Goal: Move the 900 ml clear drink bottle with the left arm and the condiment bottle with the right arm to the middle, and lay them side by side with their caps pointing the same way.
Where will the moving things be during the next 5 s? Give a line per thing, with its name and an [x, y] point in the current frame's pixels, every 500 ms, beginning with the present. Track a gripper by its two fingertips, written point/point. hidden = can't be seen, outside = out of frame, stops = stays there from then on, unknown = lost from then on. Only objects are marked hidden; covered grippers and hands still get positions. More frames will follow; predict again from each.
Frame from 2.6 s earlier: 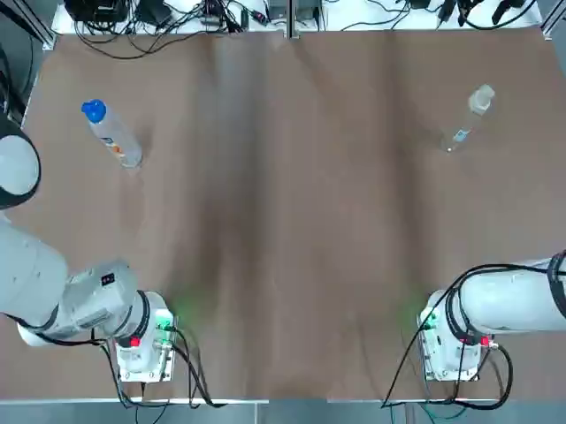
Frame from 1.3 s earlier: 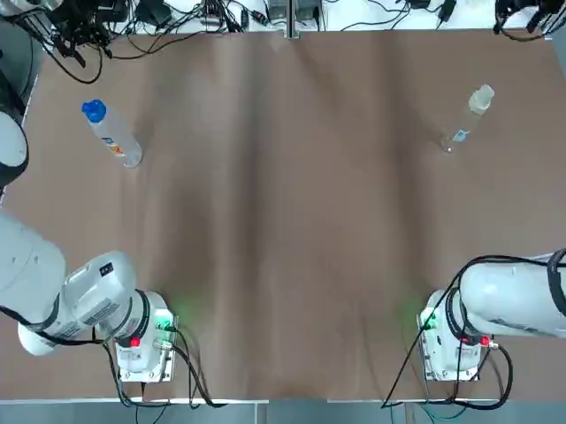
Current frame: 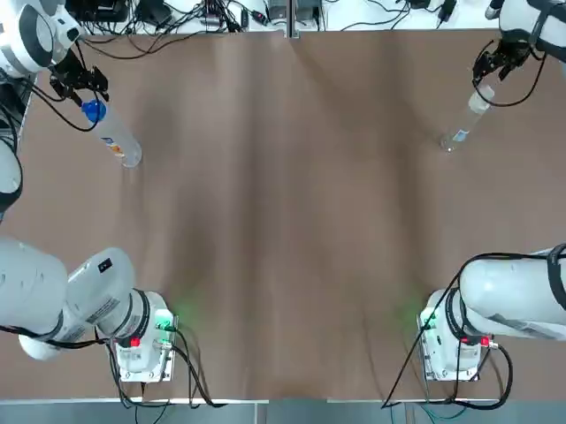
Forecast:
clear drink bottle with blue cap: [113, 135] [113, 135] [113, 135] [112, 135] [113, 109] [163, 88] [210, 94] [226, 98] [235, 100] stops
clear condiment bottle with white cap: [468, 118] [468, 118] [468, 118] [469, 119] [469, 119] [461, 117] [432, 108] [386, 110] [350, 110] [326, 107] [302, 105]
left gripper: [81, 106]/[108, 99] [84, 110]/[110, 105] [85, 112]/[111, 107] [86, 111]/[108, 108] [83, 82]/[107, 78] [135, 67]/[156, 56] [187, 74]/[203, 58] [209, 80]/[220, 63] [222, 82]/[230, 65] [220, 79]/[228, 62] [219, 77]/[226, 59]
right gripper: [475, 85]/[501, 79] [476, 92]/[500, 87] [477, 98]/[495, 90] [479, 98]/[493, 90] [479, 98]/[493, 90] [471, 95]/[486, 87] [440, 73]/[455, 73] [391, 77]/[403, 83] [352, 80]/[361, 86] [329, 83]/[333, 79] [305, 85]/[305, 72]

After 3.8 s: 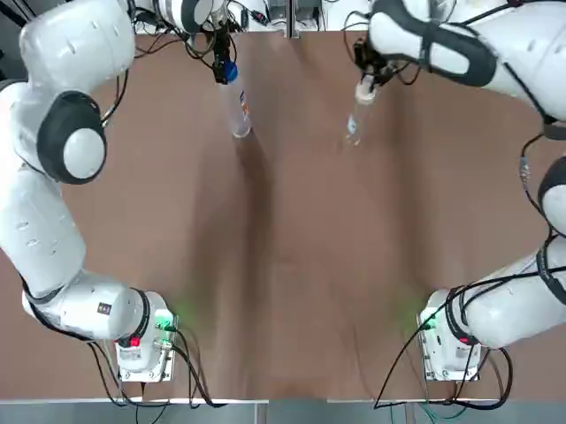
clear condiment bottle with white cap: [359, 111] [335, 109] [311, 106] [298, 106] [302, 108] [302, 114] [302, 108] stops
left gripper: [223, 83]/[231, 66] [221, 80]/[229, 63] [219, 78]/[227, 60] [217, 76]/[223, 55] [203, 66]/[210, 44] [174, 45]/[192, 28] [172, 39]/[197, 27] [186, 42]/[215, 35] [210, 55]/[238, 53] [214, 64]/[241, 68] [216, 70]/[242, 75]
right gripper: [362, 79]/[372, 89] [338, 82]/[344, 82] [315, 84]/[316, 75] [302, 88]/[301, 73] [305, 90]/[304, 75] [304, 95]/[304, 80] [305, 90]/[305, 75] [305, 87]/[305, 72] stops

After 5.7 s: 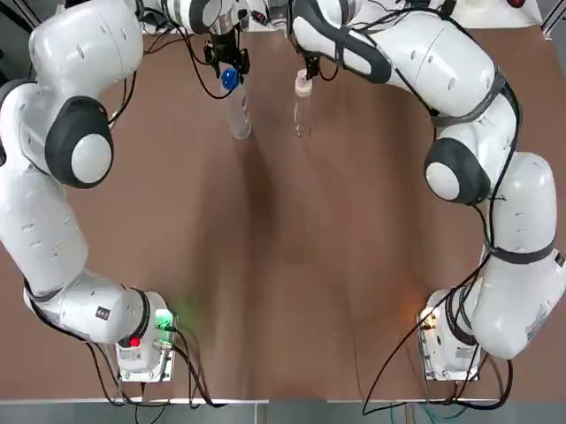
clear drink bottle with blue cap: [236, 104] [235, 97] [234, 91] [236, 88] [241, 87] [252, 86] stops
clear condiment bottle with white cap: [303, 103] [303, 103] [303, 103] [303, 103] [303, 103] [303, 103] [303, 103] [303, 103] [303, 103] [303, 103] [317, 91]
left gripper: [218, 78]/[242, 83] [218, 71]/[240, 73] [217, 64]/[238, 63] [222, 67]/[237, 57] [230, 71]/[241, 55] [242, 72]/[249, 55] [244, 73]/[250, 55] [243, 71]/[248, 53] [241, 68]/[246, 49] [239, 64]/[243, 45] [224, 57]/[232, 36]
right gripper: [309, 79]/[310, 64] [300, 72]/[314, 63] [291, 65]/[317, 63] [291, 70]/[317, 66] [294, 77]/[315, 69] [298, 83]/[310, 70] [305, 87]/[306, 72] [305, 89]/[305, 73] [305, 89]/[305, 74] [304, 90]/[305, 74] [320, 74]/[322, 60]

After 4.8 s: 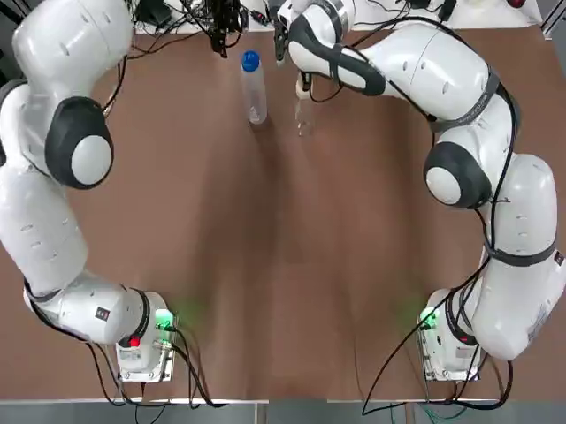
clear condiment bottle with white cap: [304, 103] [337, 73] [325, 77] [321, 85] [320, 88] stops
right gripper: [306, 90]/[307, 74] [341, 50]/[346, 38] [325, 55]/[336, 47] [320, 65]/[332, 58] [318, 69]/[330, 61] [318, 71]/[330, 63] [318, 69]/[333, 61] [317, 67]/[337, 57] [327, 61]/[352, 51] [381, 45]/[410, 39] [435, 29]/[468, 27]

